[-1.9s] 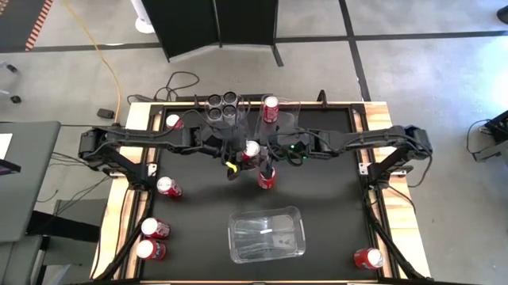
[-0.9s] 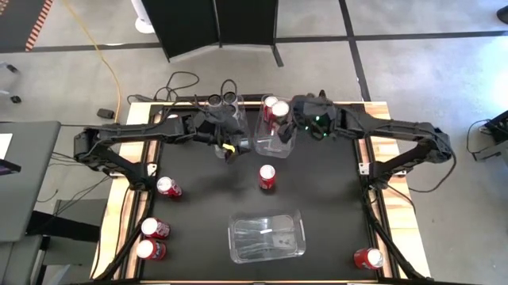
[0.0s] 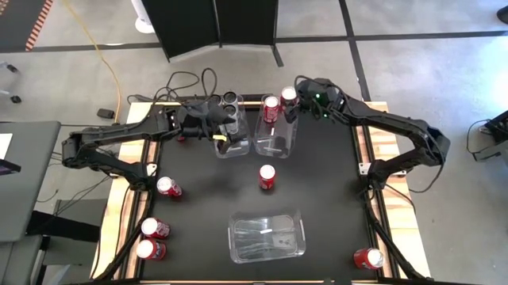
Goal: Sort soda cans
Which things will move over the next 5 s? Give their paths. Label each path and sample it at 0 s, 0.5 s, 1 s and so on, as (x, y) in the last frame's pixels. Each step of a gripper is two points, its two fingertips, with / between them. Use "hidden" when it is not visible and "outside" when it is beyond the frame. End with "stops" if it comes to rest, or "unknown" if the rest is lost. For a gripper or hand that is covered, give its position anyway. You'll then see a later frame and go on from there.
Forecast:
red soda can: (287, 101) (296, 100) (283, 114) stops
red soda can: (169, 188) (169, 188) (169, 188) (169, 188) (169, 188) (169, 188) (169, 188) (169, 188) (169, 190) (175, 195) (179, 196)
robot's left gripper: (236, 121)/(244, 138) (236, 121)/(244, 138) (236, 118)/(244, 135) (235, 119)/(244, 135) (236, 122)/(244, 138) (208, 123)/(222, 134) (190, 160)/(203, 172) (162, 172)/(176, 185) (160, 182)/(174, 194) (180, 186)/(189, 195) (197, 186)/(202, 192)
robot's right gripper: (282, 99)/(292, 90) (288, 99)/(298, 92) (277, 112)/(286, 104) (279, 111)/(288, 104) (279, 103)/(293, 95) (290, 100)/(304, 92) (285, 110)/(297, 101) (279, 119)/(290, 110) stops

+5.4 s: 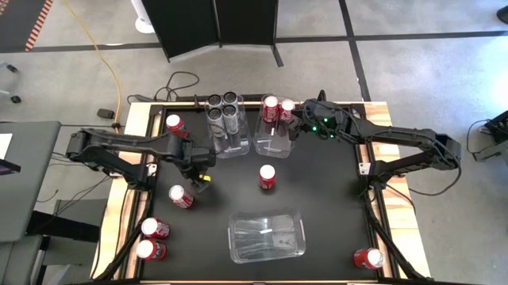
red soda can: (181, 196) (181, 196) (180, 197) (194, 195) (220, 181) (232, 172) (249, 160) (254, 155) (256, 150) (253, 147) (253, 146)
robot's left gripper: (195, 176)/(201, 185) (170, 176)/(184, 190) (170, 191)/(184, 202) (188, 190)/(198, 200) (224, 169)/(229, 183) (239, 157)/(242, 171) (254, 148)/(255, 164) (257, 141)/(258, 159) (254, 142)/(256, 159) (253, 136)/(256, 152) (255, 134)/(258, 150)
robot's right gripper: (279, 120)/(291, 112) (280, 119)/(293, 110) (281, 117)/(293, 109) (282, 115)/(294, 108) (274, 134)/(284, 125) (272, 147)/(281, 136) (270, 156)/(275, 138) (259, 157)/(264, 138) (250, 156)/(256, 139) (251, 151)/(255, 140) (252, 152)/(258, 139)

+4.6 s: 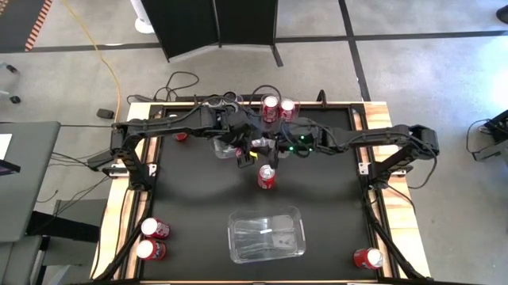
red soda can: (252, 146) (253, 146) (254, 144) (264, 136) (274, 124) (270, 124) (276, 125) stops
robot's left gripper: (253, 135)/(257, 151) (255, 134)/(259, 150) (256, 132)/(260, 149) (248, 128)/(254, 148) (235, 108)/(244, 128) (211, 109)/(224, 128) (199, 109)/(213, 127) (177, 132)/(192, 147) (157, 182)/(176, 192) (161, 200)/(180, 208) (150, 213)/(172, 218)
robot's right gripper: (251, 150)/(255, 138) (252, 151)/(258, 139) (252, 149)/(257, 139) (264, 134)/(269, 125) (268, 125)/(274, 115) (262, 124)/(268, 116) (263, 120)/(273, 107) (267, 107)/(278, 97) (264, 122)/(273, 111) (259, 148)/(265, 133) (269, 174)/(270, 155)

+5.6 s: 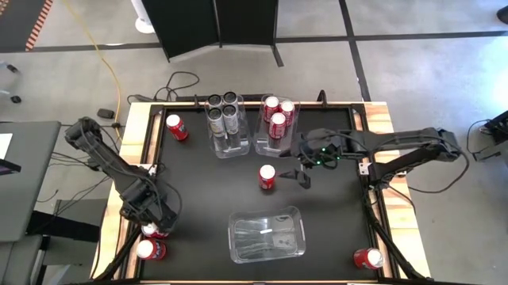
red soda can: (156, 229) (166, 226) (176, 223) (188, 213) (202, 198) (213, 187) (216, 190) (219, 192) stops
robot's left gripper: (140, 225)/(161, 233) (147, 226)/(164, 231) (162, 223)/(178, 225) (186, 207)/(201, 211) (200, 184)/(214, 191) (203, 181)/(217, 187) (204, 183)/(219, 189) (207, 183)/(222, 191) (223, 177)/(238, 185) (209, 179)/(218, 193) (201, 194)/(204, 206)
robot's right gripper: (279, 176)/(279, 157) (281, 176)/(281, 156) (281, 173)/(281, 157) (281, 169)/(281, 153) (282, 170)/(282, 154) (283, 168)/(283, 153) (280, 161)/(282, 146) (280, 162)/(282, 148) (281, 174)/(281, 159) (267, 194)/(265, 178) (243, 198)/(241, 181)

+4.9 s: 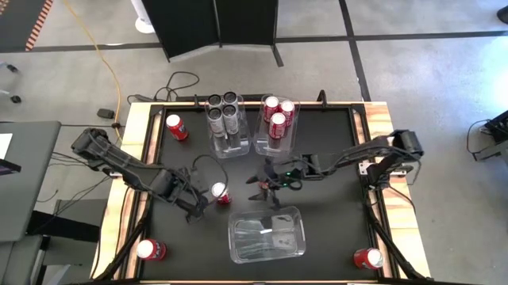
red soda can: (277, 126) (277, 126) (277, 126) (277, 126) (277, 126) (277, 126) (277, 126) (273, 124) (268, 124) (268, 130) (267, 136)
red soda can: (221, 193) (221, 193) (222, 192) (227, 188) (231, 183) (255, 138) (283, 127) (288, 126) (284, 126) stops
robot's left gripper: (196, 190)/(200, 203) (206, 195)/(208, 206) (210, 193)/(210, 205) (217, 190)/(218, 202) (216, 188)/(219, 199) (211, 174)/(215, 184) (210, 174)/(215, 184) (210, 168)/(216, 178) (210, 170)/(216, 179) (212, 165)/(218, 174) (213, 165)/(219, 174)
robot's right gripper: (248, 199)/(246, 183) (225, 196)/(224, 176) (220, 198)/(219, 178) (223, 200)/(221, 183) (226, 192)/(225, 180) (244, 143)/(246, 129) (282, 129)/(288, 118) (281, 127)/(287, 117) (279, 127)/(285, 118) (281, 122)/(286, 113) (276, 131)/(283, 119)

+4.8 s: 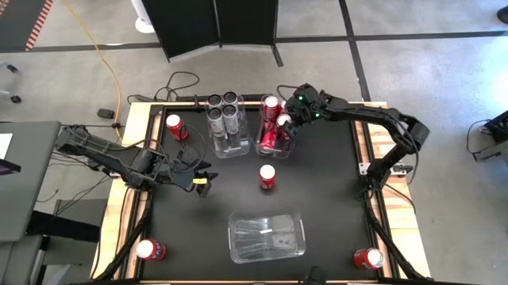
red soda can: (283, 127) (283, 128) (283, 128) (283, 128) (283, 128) (283, 128) (283, 128) (283, 127) (296, 124) (308, 133) (310, 146)
robot's left gripper: (212, 165)/(218, 174) (213, 166)/(219, 174) (215, 157)/(221, 167) (217, 155)/(223, 164) (216, 155)/(223, 164) (215, 154)/(222, 163) (210, 154)/(219, 165) (204, 154)/(213, 166) (205, 153)/(212, 167) (205, 148)/(213, 161) (204, 142)/(214, 154)
robot's right gripper: (278, 128)/(284, 118) (280, 121)/(289, 110) (273, 139)/(277, 123) (263, 143)/(267, 131) (274, 129)/(281, 118) (277, 121)/(288, 114) (275, 123)/(289, 115) (274, 130)/(289, 123) (281, 122)/(292, 117) (310, 131)/(322, 127) (303, 147)/(316, 142)

